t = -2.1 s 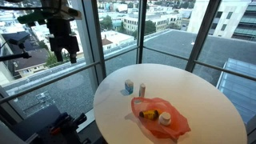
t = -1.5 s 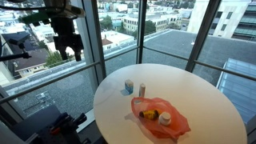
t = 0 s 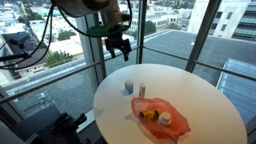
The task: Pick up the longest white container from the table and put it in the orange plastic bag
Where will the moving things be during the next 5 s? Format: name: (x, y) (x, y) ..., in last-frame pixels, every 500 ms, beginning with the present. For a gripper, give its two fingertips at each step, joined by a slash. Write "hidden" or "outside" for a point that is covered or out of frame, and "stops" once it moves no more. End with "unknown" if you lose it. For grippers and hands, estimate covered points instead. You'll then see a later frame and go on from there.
tall white container: (142, 91) (142, 91) (142, 91) (142, 91) (142, 91) (142, 91) (141, 91) (142, 90) (143, 90) (149, 82) (154, 75)
gripper: (126, 61)/(115, 58) (129, 61)/(118, 59) (141, 68)/(129, 64) (148, 78)/(135, 73) (149, 85)/(136, 80) (148, 88)/(134, 84) (145, 89)/(137, 87) (147, 87)/(139, 85) (147, 87)/(142, 86) (151, 80)/(146, 79) (157, 68)/(152, 68)

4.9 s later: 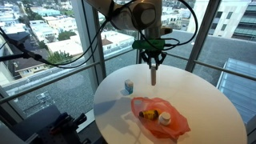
tall white container: (153, 76) (157, 73) (154, 78) (153, 89) (152, 95) (153, 99) (154, 103) (154, 99) (152, 98) (152, 101) (153, 104)
gripper: (157, 70)/(151, 69) (161, 65)/(155, 64) (159, 71)/(152, 69) (157, 82)/(151, 79) (157, 91)/(151, 87) (158, 94)/(152, 90) (158, 98)/(153, 94) (159, 94)/(153, 91) (156, 92)/(151, 90) (156, 96)/(151, 93) (159, 97)/(150, 92)

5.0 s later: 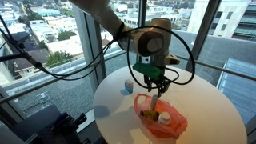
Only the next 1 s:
gripper: (159, 97)/(150, 92) (162, 90)/(148, 83) (152, 80)/(139, 75)

